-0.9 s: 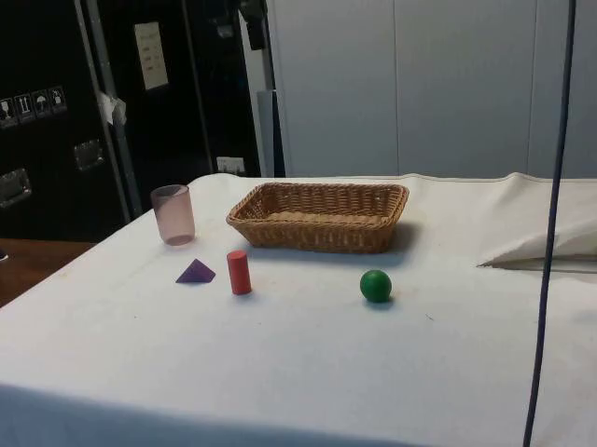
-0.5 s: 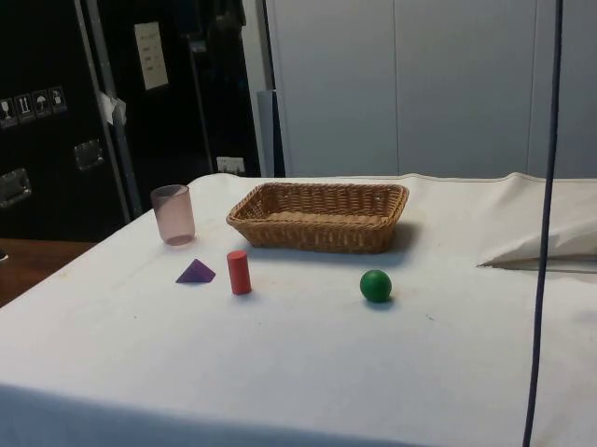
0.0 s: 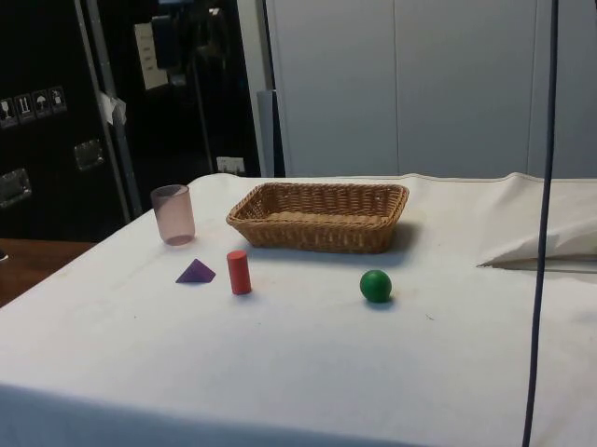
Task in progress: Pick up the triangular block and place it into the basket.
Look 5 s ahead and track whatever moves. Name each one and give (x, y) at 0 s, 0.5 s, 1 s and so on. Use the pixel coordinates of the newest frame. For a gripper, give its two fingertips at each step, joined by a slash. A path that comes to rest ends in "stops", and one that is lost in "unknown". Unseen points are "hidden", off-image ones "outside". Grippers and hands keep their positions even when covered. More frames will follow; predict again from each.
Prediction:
purple triangular block: (196, 273) (196, 273) (196, 273) (196, 273) (196, 273) (196, 273) (196, 273) (196, 273) (196, 272) (196, 261) (192, 229)
robot gripper: (179, 88)/(219, 79) (171, 122)/(211, 109) (169, 161)/(207, 143) (176, 205)/(210, 181) (173, 242)/(205, 216) (175, 257)/(204, 229) (179, 267)/(204, 238) (182, 274)/(204, 248) (188, 272)/(202, 258) (190, 261)/(199, 251) (187, 228)/(195, 219)

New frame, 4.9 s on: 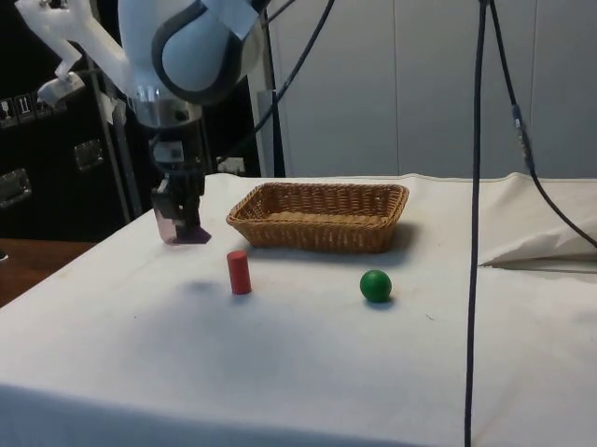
purple triangular block: (192, 235) (193, 204) (207, 187) (236, 182) (263, 180) (288, 179) (298, 186) (296, 194) (296, 202) (302, 210) (306, 215)
robot gripper: (187, 234)/(195, 224) (187, 204)/(195, 196) (201, 188)/(208, 180) (231, 183)/(238, 175) (259, 180)/(266, 172) (284, 179)/(290, 172) (294, 186)/(299, 179) (293, 193)/(298, 186) (292, 201)/(298, 193) (296, 211)/(303, 198) (296, 215)/(307, 196)

